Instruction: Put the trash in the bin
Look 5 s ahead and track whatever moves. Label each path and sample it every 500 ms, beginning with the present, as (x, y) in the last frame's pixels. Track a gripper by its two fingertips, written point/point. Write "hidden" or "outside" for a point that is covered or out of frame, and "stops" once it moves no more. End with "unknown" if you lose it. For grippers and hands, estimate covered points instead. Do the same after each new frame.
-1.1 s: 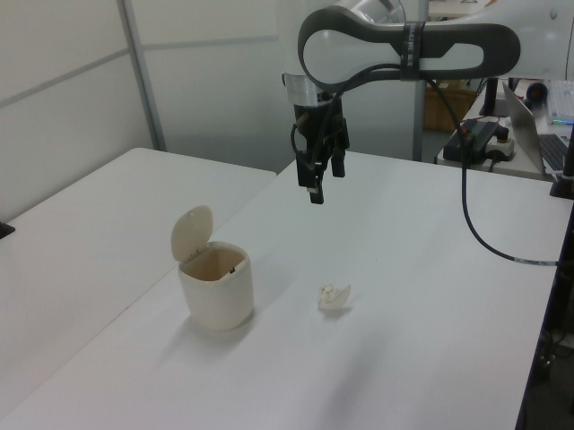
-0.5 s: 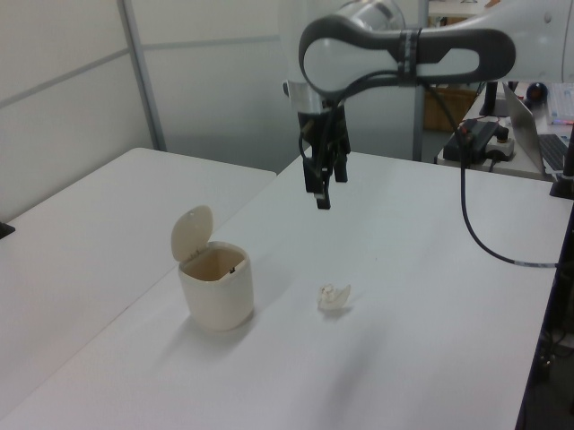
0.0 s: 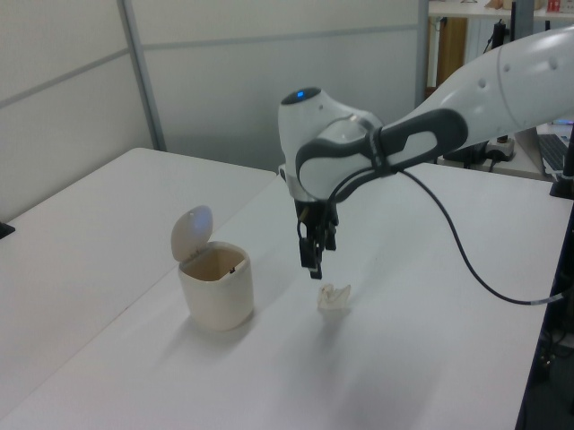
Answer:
crumpled white tissue: (334, 297) (334, 297) (334, 297) (320, 268) (275, 225) (239, 229) hidden hidden hidden hidden hidden
gripper: (330, 250)/(317, 276) (334, 271)/(322, 298) (334, 286)/(325, 307) (320, 275)/(315, 286) (269, 208)/(262, 219) (224, 231)/(212, 248) (242, 227)/(220, 252) (309, 195)/(286, 217) (361, 165)/(337, 186) (365, 163)/(342, 184) (365, 163)/(342, 184)

